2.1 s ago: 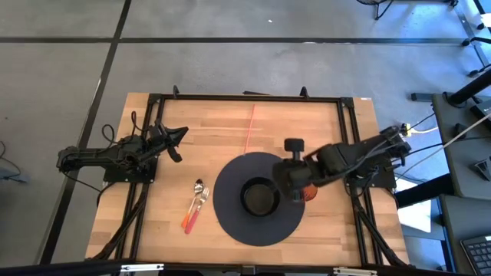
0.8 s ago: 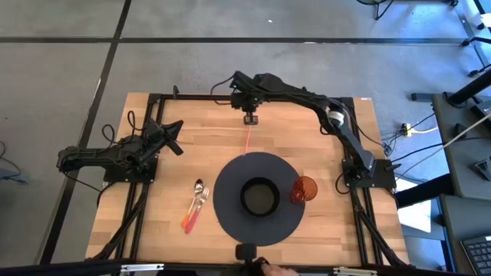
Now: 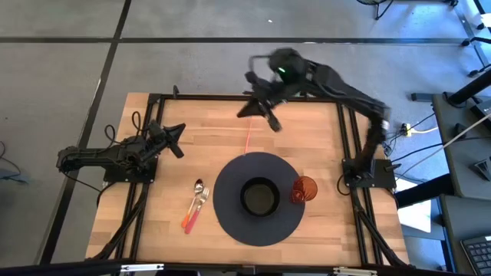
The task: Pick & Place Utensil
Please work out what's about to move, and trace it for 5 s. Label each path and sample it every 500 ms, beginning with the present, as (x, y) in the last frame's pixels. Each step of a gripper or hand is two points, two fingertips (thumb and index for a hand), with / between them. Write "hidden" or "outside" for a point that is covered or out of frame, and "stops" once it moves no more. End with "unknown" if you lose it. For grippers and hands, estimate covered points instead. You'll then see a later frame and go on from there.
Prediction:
robot's left gripper: (185, 125)/(186, 125) (187, 126)/(187, 126) (182, 120)/(182, 120) (187, 126)/(187, 126) (227, 113)/(227, 113) (256, 121)/(257, 121) (254, 117)/(257, 119) (253, 117)/(259, 120) (252, 110)/(257, 113) (246, 103)/(250, 106) (252, 111)/(253, 117)
robot's right gripper: (238, 115)/(238, 115) (292, 155)/(292, 155) (307, 164)/(307, 164) (311, 162)/(311, 162) (310, 156)/(310, 156) (306, 160)/(306, 160) stops

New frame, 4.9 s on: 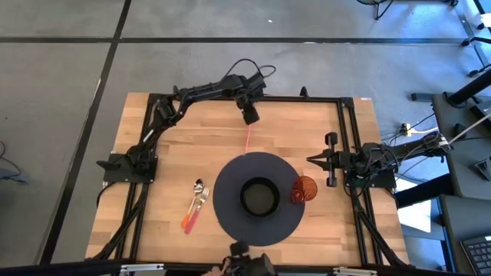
hand on the left: (224, 272)/(228, 260) (242, 266)/(247, 254) (251, 259)/(251, 240) (255, 254)/(253, 231) (256, 253)/(259, 234) (254, 258)/(259, 238) (255, 260)/(259, 240) (255, 258)/(259, 238) (248, 261)/(250, 244) (237, 267)/(238, 255) (227, 274)/(226, 266)
robot's left gripper: (250, 108)/(252, 114) (254, 112)/(249, 116) (252, 117)/(246, 119) (254, 120)/(248, 120) (254, 124)/(248, 124) (251, 128)/(249, 128) (246, 127)/(246, 127) (252, 128)/(252, 128) (252, 130)/(252, 130) (260, 137)/(260, 137) (270, 131)/(270, 131)

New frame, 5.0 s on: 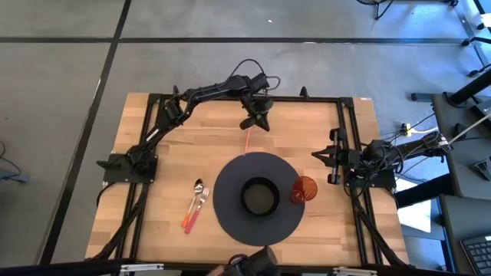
pink straw: (249, 130) (249, 130) (249, 130) (248, 130) hidden hidden hidden hidden hidden hidden (239, 131)
robot's left gripper: (270, 131)/(270, 131) (267, 136)/(267, 136) (264, 135)/(263, 135) (253, 146)/(253, 146) (256, 155)/(256, 155) (258, 152)/(258, 152) (253, 149)/(253, 149) (247, 149)/(247, 150) (242, 149)/(242, 149) (248, 151)/(248, 151) (256, 135)/(256, 136)

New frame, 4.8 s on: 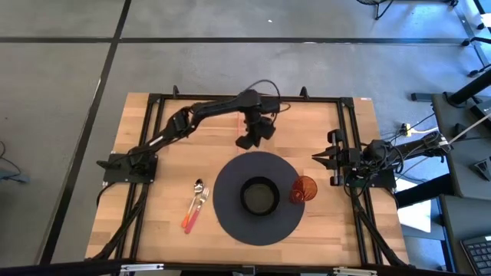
hand on the left: outside outside (216, 259)/(215, 246) (224, 248)/(209, 231) (233, 248)/(221, 230) (236, 248)/(227, 229) (236, 248)/(227, 230) (234, 248)/(229, 229) (237, 247)/(231, 229) (242, 246)/(232, 231) (239, 244)/(233, 230)
robot's left gripper: (258, 146)/(258, 147) (253, 114)/(253, 114) (255, 109)/(255, 109) (239, 117)/(237, 118) (244, 121)/(237, 124) (243, 123)/(237, 125) (243, 123)/(239, 125) (242, 123)/(237, 124) (238, 126)/(233, 126) stops

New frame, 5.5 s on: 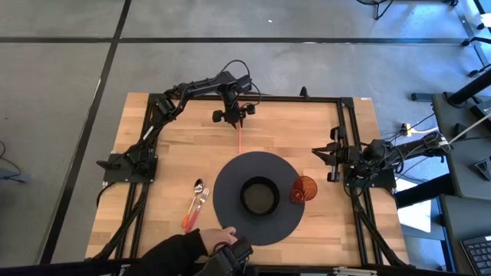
pink straw: (239, 131) (239, 131) (239, 131) (240, 131) (241, 130) (242, 130) (243, 130) (248, 128) (256, 125) (265, 122) (273, 120)
hand on the left: (235, 241)/(235, 229) (229, 224)/(230, 212) (234, 227)/(235, 213) (238, 228)/(239, 214) (240, 228)/(242, 214) (242, 228)/(244, 215) (243, 228)/(243, 215) (241, 227)/(240, 215) outside outside outside
robot's left gripper: (243, 128)/(238, 129) (242, 115)/(238, 117) (241, 115)/(238, 116) (243, 116)/(240, 116) (243, 116)/(240, 116) (247, 116)/(244, 116) (244, 117)/(244, 117) (248, 112)/(248, 112) (255, 103)/(255, 103) (261, 104)/(261, 104) (260, 100)/(260, 100)

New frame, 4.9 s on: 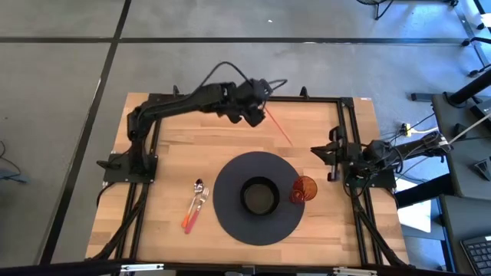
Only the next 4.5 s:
pink straw: (272, 120) (274, 120) (272, 129) (272, 128) (274, 130) (275, 131) (277, 128) (279, 129) (282, 136) (290, 152)
robot's left gripper: (260, 99)/(260, 99) (260, 107)/(260, 107) (259, 116)/(259, 116) (259, 115)/(259, 115) (260, 118)/(260, 118) (260, 119)/(260, 119) (260, 119)/(260, 119) (249, 118)/(249, 119) (219, 154)/(219, 155) (205, 155)/(205, 155)
robot's right gripper: (311, 150)/(311, 149) (309, 149)/(310, 142) (311, 151)/(312, 136) (289, 147)/(294, 131) (275, 134)/(283, 120) (270, 132)/(275, 122) (271, 130)/(271, 130) (276, 127)/(276, 127) (274, 133)/(274, 133) (284, 152)/(284, 152)

